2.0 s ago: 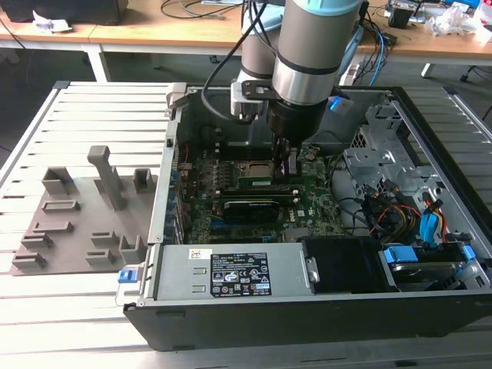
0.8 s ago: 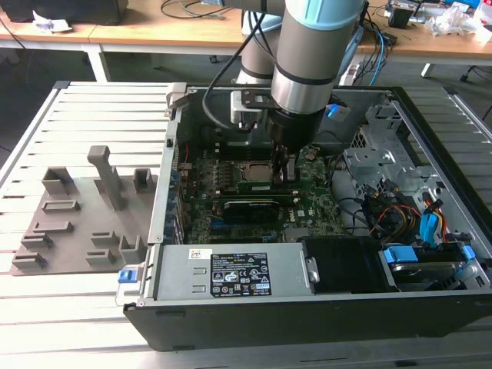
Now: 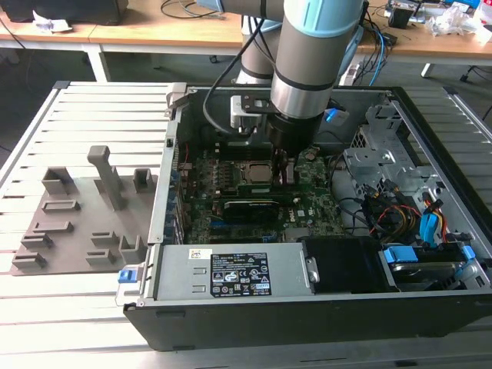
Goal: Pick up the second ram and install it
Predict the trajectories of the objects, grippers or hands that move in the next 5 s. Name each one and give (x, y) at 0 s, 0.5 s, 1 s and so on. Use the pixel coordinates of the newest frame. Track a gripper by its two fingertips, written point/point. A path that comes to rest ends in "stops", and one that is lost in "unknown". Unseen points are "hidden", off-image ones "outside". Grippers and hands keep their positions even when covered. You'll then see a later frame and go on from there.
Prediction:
green RAM stick: (274, 190) (274, 185) (275, 179) (276, 174) (276, 173) (276, 172) (275, 171) (275, 169) (274, 169) (274, 172) (271, 174)
gripper: (274, 193)/(274, 195) (274, 194)/(274, 196) (274, 193)/(274, 195) (277, 179)/(277, 180) (277, 177)/(277, 179) (277, 177)/(277, 179) (276, 172)/(276, 173) (275, 172)/(275, 174) (275, 173)/(275, 175) (275, 176)/(275, 177) (271, 178)/(271, 179)

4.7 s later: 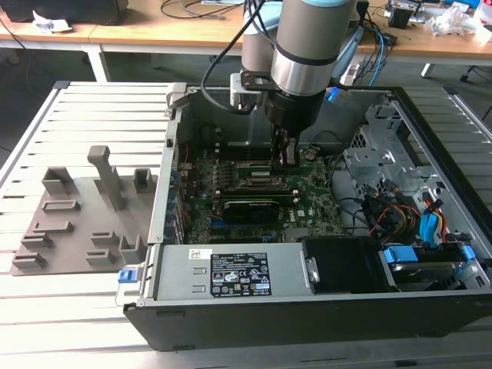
green RAM stick: (274, 173) (270, 175) (266, 178) (263, 182) (260, 186) (258, 188) stops
gripper: (274, 177)/(274, 178) (270, 179)/(270, 180) (263, 183)/(264, 185) (260, 189)/(260, 191) (258, 191)/(258, 192) stops

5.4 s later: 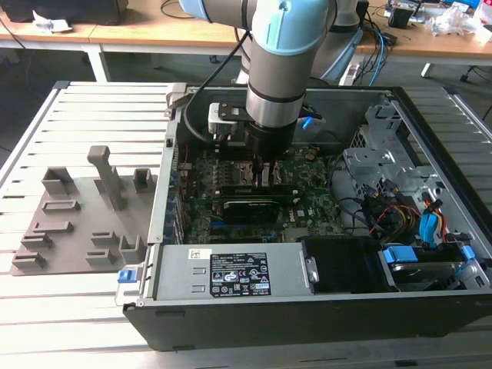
gripper: (256, 194)/(256, 195) (256, 192)/(256, 196) (258, 174)/(258, 179) (258, 171)/(258, 172) (258, 171)/(258, 172) (273, 174)/(273, 174) (290, 180)/(290, 180) (288, 187)/(288, 188) (287, 190)/(287, 191) (282, 189)/(282, 189) (263, 190)/(263, 190)

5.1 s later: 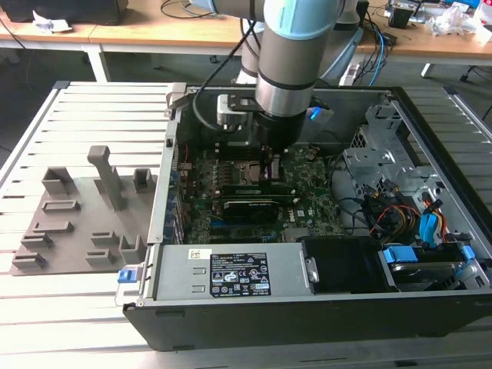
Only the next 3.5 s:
gripper: (260, 190)/(260, 190) (237, 191)/(237, 191) (233, 193)/(233, 193) (233, 193)/(233, 194) (240, 189)/(240, 189) (257, 188)/(257, 188) (259, 173)/(259, 174) (259, 168)/(259, 169)

